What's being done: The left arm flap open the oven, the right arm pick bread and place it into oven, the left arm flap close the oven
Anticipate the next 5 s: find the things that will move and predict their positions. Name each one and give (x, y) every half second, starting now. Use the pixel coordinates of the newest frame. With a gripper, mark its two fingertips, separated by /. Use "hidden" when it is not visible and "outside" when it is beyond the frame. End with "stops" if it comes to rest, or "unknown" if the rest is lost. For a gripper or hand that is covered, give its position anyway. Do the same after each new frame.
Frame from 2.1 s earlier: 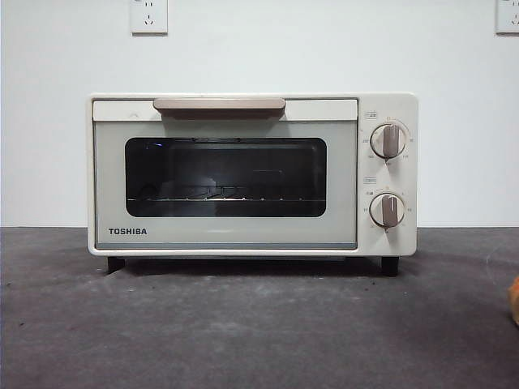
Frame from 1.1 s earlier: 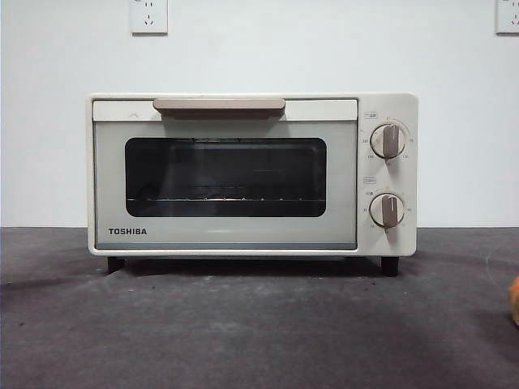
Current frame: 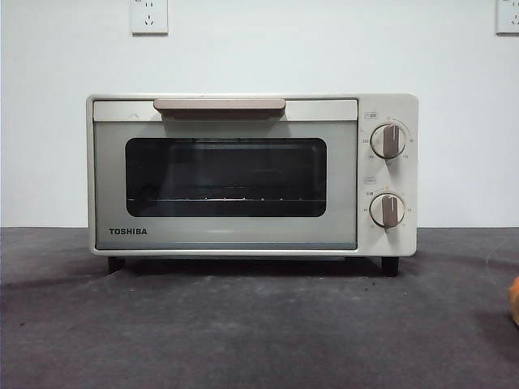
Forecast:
golden bread loaf: (517, 301) (517, 301) (517, 301) (517, 301) (517, 301) (517, 301) (517, 303) (513, 128) hidden hidden hidden
left gripper: outside outside outside outside outside outside outside (80, 4)/(75, 8) (158, 30)/(151, 36) (202, 72)/(196, 79) (208, 92)/(203, 97)
right gripper: outside outside outside outside outside (515, 256)/(517, 259) (517, 289)/(517, 300) (517, 108)/(517, 136) outside outside outside

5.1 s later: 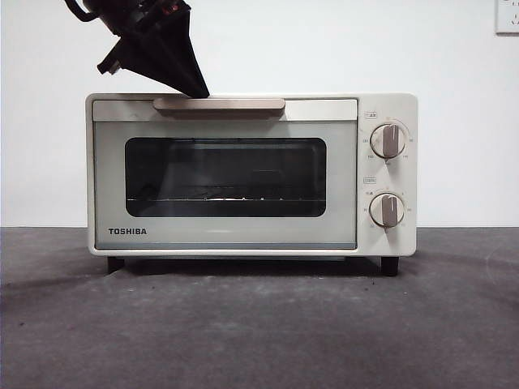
golden bread loaf: hidden hidden hidden hidden hidden (503, 3) (383, 63) (290, 129) (270, 166) (270, 177) (263, 186)
oven door with glass window: (225, 174) (224, 174) (220, 182) (215, 210) (211, 265) (211, 271) stops
left gripper: (208, 94)/(203, 100) (204, 97)/(198, 102) (208, 126)/(200, 132) (201, 180)/(193, 187) (165, 207)/(156, 215) (113, 95)/(102, 106) outside outside outside outside outside
right gripper: outside outside outside outside outside outside outside (280, 102)/(311, 132) (260, 148)/(290, 172) (255, 156)/(293, 186) (245, 142)/(301, 178)

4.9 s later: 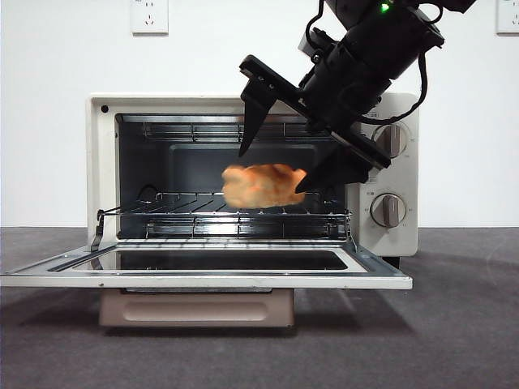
golden bread loaf: (264, 186) (262, 186) (262, 186) (262, 186) (262, 186) (262, 186) (262, 186) (262, 186) (263, 180) stops
oven door with glass window: (211, 271) (211, 271) (211, 271) (211, 271) (211, 271) (211, 271) (211, 271) (211, 270) (211, 246) (215, 203) (223, 179)
left gripper: outside outside outside (64, 9)/(55, 16) (45, 113)/(36, 120) outside outside (11, 307)/(3, 314) (32, 282)/(25, 290) (73, 225)/(69, 231) (99, 161)/(98, 166)
right gripper: (240, 156)/(295, 192) (257, 103)/(318, 141) (349, 0)/(377, 36) outside outside outside outside outside outside outside outside

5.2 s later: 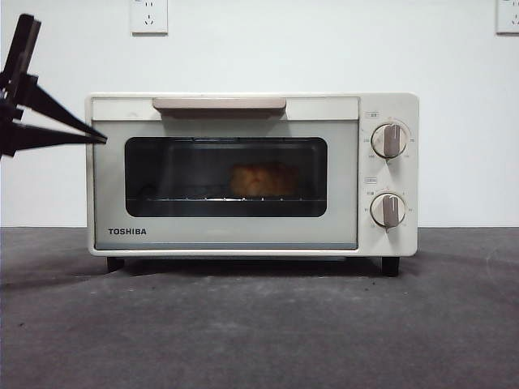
left gripper: (106, 138)/(105, 143) (114, 93)/(113, 98) (108, 29)/(107, 34) outside outside outside outside outside outside outside outside

